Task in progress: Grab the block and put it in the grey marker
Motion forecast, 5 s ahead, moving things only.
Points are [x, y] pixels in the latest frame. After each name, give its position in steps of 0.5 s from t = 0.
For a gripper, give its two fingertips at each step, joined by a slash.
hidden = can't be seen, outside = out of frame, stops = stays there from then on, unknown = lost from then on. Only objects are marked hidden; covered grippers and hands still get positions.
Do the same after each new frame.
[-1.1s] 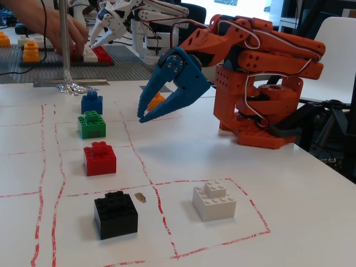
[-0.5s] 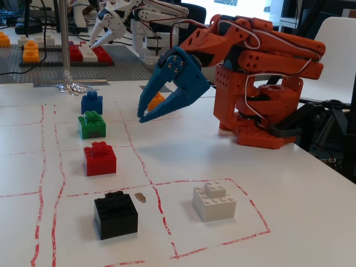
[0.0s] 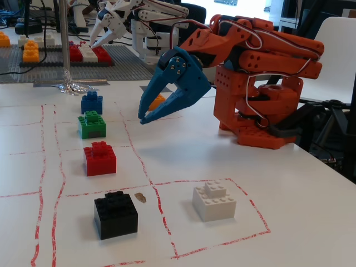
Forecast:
green block: [92, 125] [92, 125] [92, 125] [92, 125] [92, 125] [92, 125] [104, 114] [124, 95] [144, 77] [146, 76] [149, 77]
blue gripper: [140, 118]/[142, 123] [142, 122]/[145, 127] [115, 114]/[137, 119] [87, 106]/[129, 112] [65, 113]/[118, 117] [65, 127]/[113, 127] [82, 120]/[122, 118] [106, 102]/[138, 99] [130, 85]/[155, 80] [134, 81]/[156, 79] [138, 81]/[158, 80]

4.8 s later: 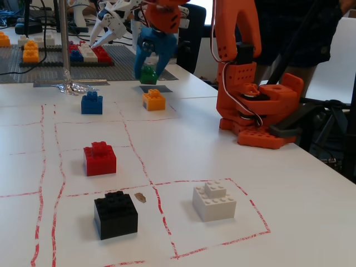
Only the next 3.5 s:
green block: [148, 76] [151, 80] [154, 83] stops
blue gripper: [137, 79]/[156, 78] [138, 83]/[161, 83] [137, 86]/[161, 86] [127, 83]/[143, 85] [117, 80]/[126, 83] [124, 93]/[130, 97] [131, 106]/[135, 110] [137, 116]/[139, 121]

